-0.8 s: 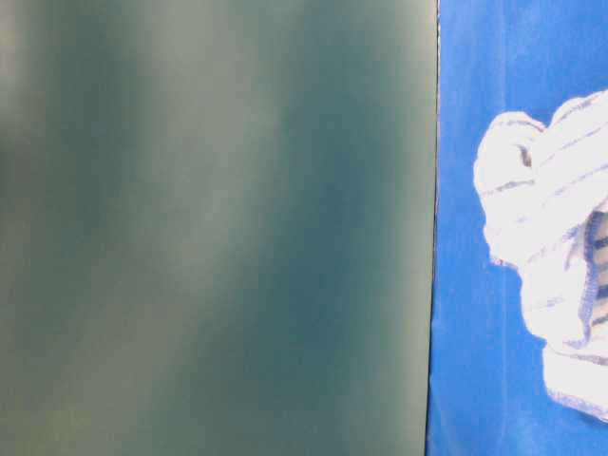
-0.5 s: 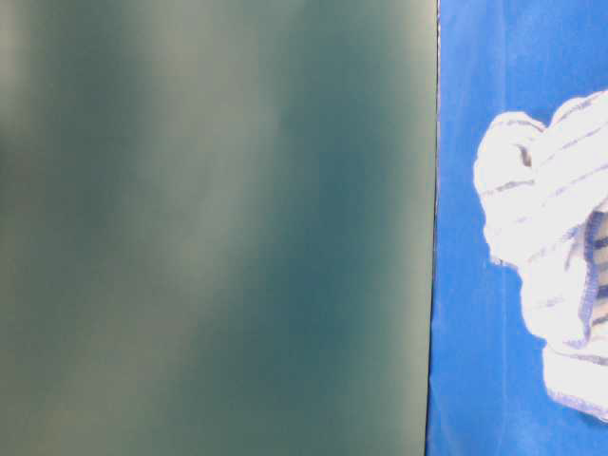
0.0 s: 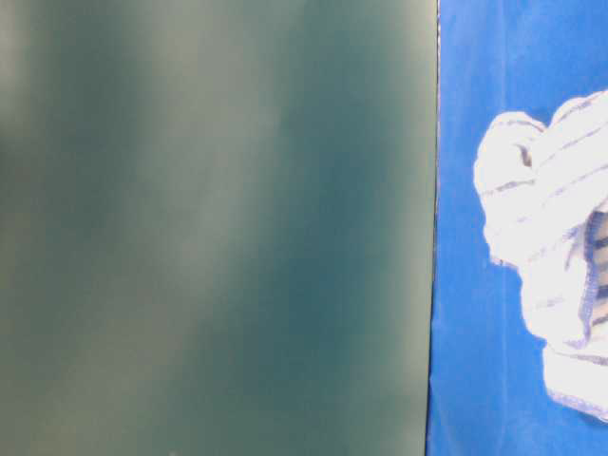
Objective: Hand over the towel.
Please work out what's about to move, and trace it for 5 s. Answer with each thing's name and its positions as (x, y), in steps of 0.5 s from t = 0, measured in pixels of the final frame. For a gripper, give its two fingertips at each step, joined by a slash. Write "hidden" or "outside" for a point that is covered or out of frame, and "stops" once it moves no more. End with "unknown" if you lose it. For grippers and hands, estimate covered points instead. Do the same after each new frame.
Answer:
white towel with blue stripes: (557, 239) (557, 239) (557, 239) (440, 264) (293, 274) (181, 258) (179, 262) (203, 316) (214, 330) (211, 297) (207, 264)
left gripper: outside (397, 380)/(380, 364) (597, 328)/(590, 319) (409, 316)/(403, 309) (204, 307)/(198, 303) (93, 308)/(87, 304) (90, 308)/(84, 304) (95, 310)/(89, 306) (78, 333)/(84, 325) (47, 367)/(71, 353) (17, 402)/(58, 381)
right gripper: outside outside outside outside outside outside (131, 205)/(154, 211) (161, 306)/(169, 288) (174, 346)/(174, 318) (164, 307)/(165, 286) (153, 267)/(157, 254)

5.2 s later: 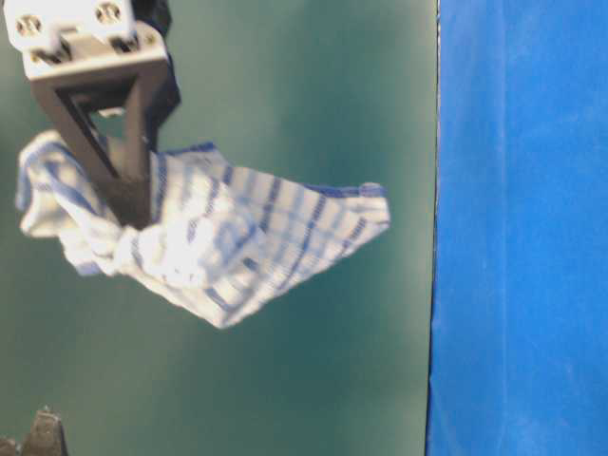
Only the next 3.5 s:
white towel with blue stripes: (195, 226) (392, 218) (523, 218) (551, 228) (552, 239) stops
left gripper: (8, 440)/(47, 410) (11, 436)/(54, 408) (13, 434)/(57, 407) (14, 434)/(58, 407) (16, 434)/(60, 407) (21, 434)/(64, 407) (23, 434)/(67, 407) outside
right gripper: (139, 228)/(143, 219) (376, 227)/(376, 216) (547, 232)/(545, 220) (572, 237)/(572, 225) (396, 210)/(405, 198) (219, 147)/(235, 145) (143, 104)/(163, 116) outside

